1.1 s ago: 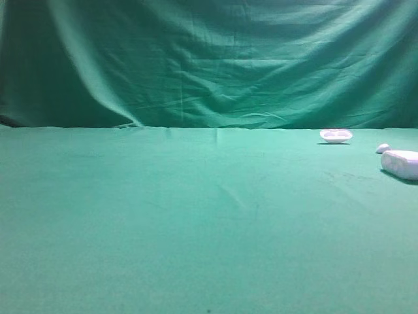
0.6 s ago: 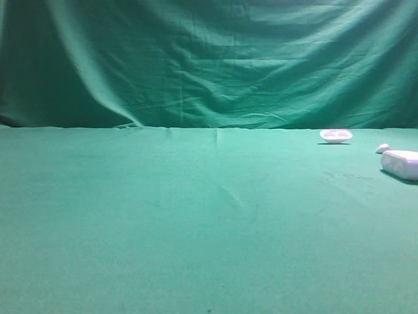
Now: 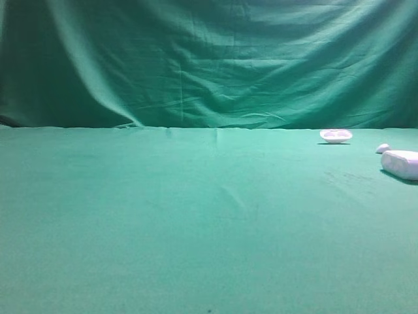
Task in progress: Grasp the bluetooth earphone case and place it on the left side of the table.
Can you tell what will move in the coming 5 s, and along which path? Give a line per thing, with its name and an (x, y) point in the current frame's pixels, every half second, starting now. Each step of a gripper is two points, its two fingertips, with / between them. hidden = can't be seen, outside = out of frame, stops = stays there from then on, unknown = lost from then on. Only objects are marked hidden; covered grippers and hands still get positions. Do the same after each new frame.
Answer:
white earphone case: (402, 165) (402, 165) (402, 165) (402, 165) (402, 165) (403, 165) (380, 144) (270, 55) (88, 80) (8, 142) (1, 155)
black robot gripper: outside outside outside outside outside (387, 162)/(417, 160) (363, 152)/(393, 151) (252, 60)/(288, 60) (67, 87)/(110, 86) (1, 150)/(28, 148) outside

